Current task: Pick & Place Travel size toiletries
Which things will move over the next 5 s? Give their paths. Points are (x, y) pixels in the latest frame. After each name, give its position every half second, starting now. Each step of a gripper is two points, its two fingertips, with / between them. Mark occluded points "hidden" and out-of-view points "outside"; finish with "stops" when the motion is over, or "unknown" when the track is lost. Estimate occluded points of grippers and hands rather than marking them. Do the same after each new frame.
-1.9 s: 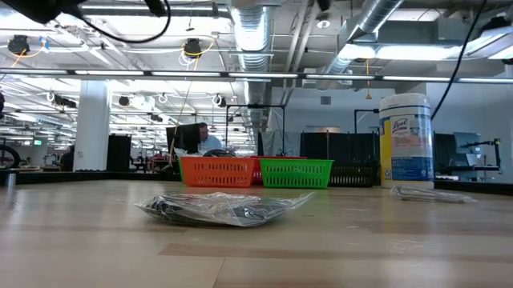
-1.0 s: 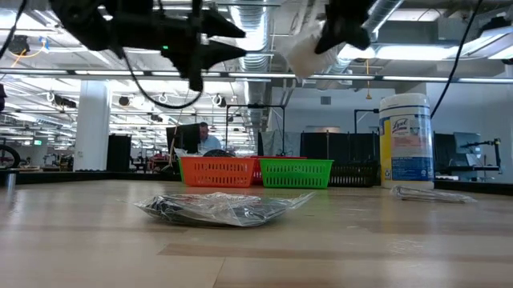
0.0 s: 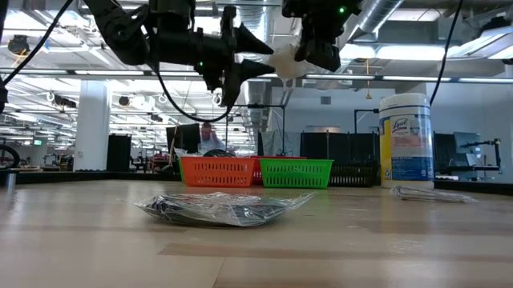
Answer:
white packet in clear wrapper: (292, 62) (292, 63) (292, 64) (292, 65) (292, 67) (278, 76) (256, 89) (236, 109) (216, 130) (220, 139) (224, 148)
robot's left gripper: (276, 69)/(274, 53) (275, 65)/(273, 48) (278, 49)/(275, 34) (280, 62)/(279, 48) (280, 56)/(280, 56) (276, 58)/(276, 58) (249, 75)/(249, 75) (226, 86)/(226, 86) (216, 118)/(216, 118) (225, 122)/(225, 122) (221, 141)/(221, 141)
robot's right gripper: (297, 59)/(297, 58) (298, 61)/(298, 60) (298, 63)/(298, 62) (297, 64)/(297, 63) (295, 66)/(295, 63) (306, 38)/(311, 32) outside/(320, 4) (300, 17)/(310, 30) (280, 34)/(292, 46) stops

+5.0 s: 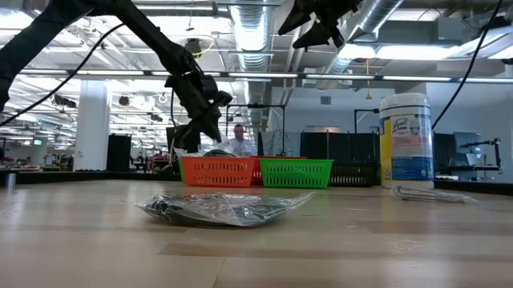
white packet in clear wrapper: (224, 148) (221, 149) (219, 150) (218, 150) (218, 150) (218, 151) (218, 152) (218, 155) stops
robot's left gripper: (221, 141)/(221, 141) (219, 152)/(219, 152) (221, 149)/(221, 149) (217, 152)/(220, 150) (213, 132)/(221, 129) (236, 144)/(236, 144) (234, 164)/(234, 164) (237, 136)/(237, 136) (247, 95)/(247, 95) (277, 73)/(277, 73) (294, 67)/(294, 67)
robot's right gripper: (280, 36)/(292, 48) (279, 35)/(292, 48) (279, 35)/(292, 48) (279, 35)/(292, 48) (279, 35)/(292, 48) (281, 37)/(293, 50) (282, 40)/(294, 52) (283, 41)/(295, 52) (298, 55)/(309, 66) (344, 42)/(349, 56) (406, 28)/(401, 44)

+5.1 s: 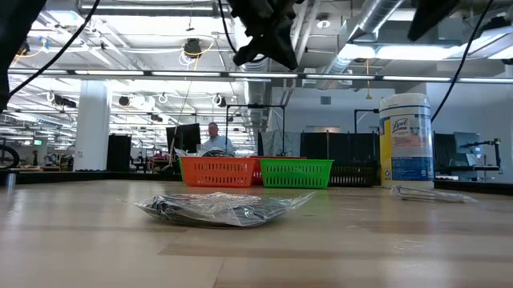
small slim clear packet: (434, 194) (434, 194) (434, 194) (434, 194) (434, 194) (433, 194) (431, 194) (358, 134) (296, 53) hidden hidden
robot's left gripper: (295, 68)/(295, 68) (295, 71)/(295, 71) (291, 78)/(291, 78) (297, 58)/(297, 58) (271, 60)/(271, 60) (274, 57)/(274, 57) (274, 56)/(274, 56) (270, 50)/(270, 50) (241, 25)/(241, 25) (237, 15)/(237, 15) outside
robot's right gripper: (416, 25)/(407, 43) outside/(478, 111) (419, 117)/(405, 124) (400, 151)/(393, 156) (414, 177)/(410, 179) (431, 212)/(424, 209) (420, 208)/(420, 208) (337, 141)/(339, 143) (279, 60)/(281, 63) outside outside

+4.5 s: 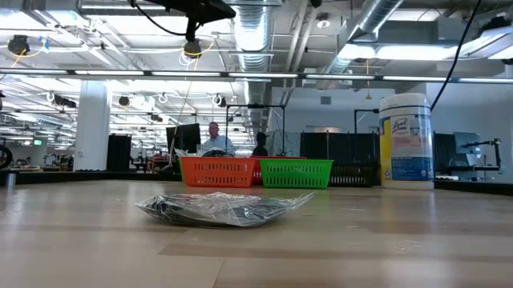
robot's left gripper: (237, 15)/(237, 15) outside outside outside outside outside outside outside outside stops

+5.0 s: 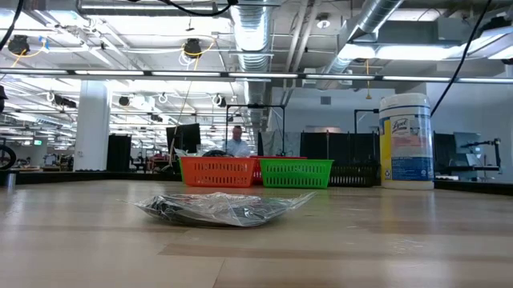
small slim clear packet: hidden hidden hidden hidden hidden hidden (313, 39) (324, 100) (350, 151) hidden hidden
robot's right gripper: outside outside outside outside outside outside (304, 39)/(305, 41) (318, 103)/(318, 103) (345, 156)/(344, 155) (347, 169)/(346, 168) (345, 166)/(343, 164)

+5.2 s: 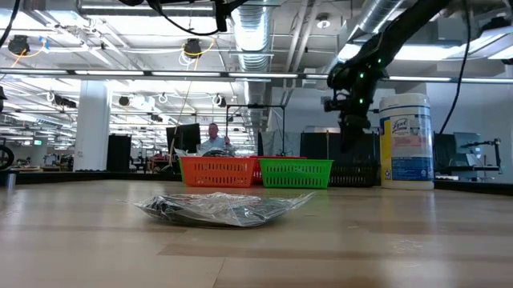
robot's left gripper: outside outside outside outside (210, 38)/outside (182, 115)/(188, 84) (174, 188)/(186, 162) (209, 208)/(219, 176) (214, 195)/(223, 162) (169, 174)/(173, 128) (141, 206)/(154, 181)
robot's right gripper: (341, 154)/(340, 151) (327, 105)/(327, 101) (310, 53)/(313, 60) (304, 7)/(308, 31) outside/(313, 20) (334, 1)/(335, 51) outside/(349, 42) outside/(352, 36) outside/(347, 39) (316, 11)/(323, 50) (326, 52)/(330, 78)

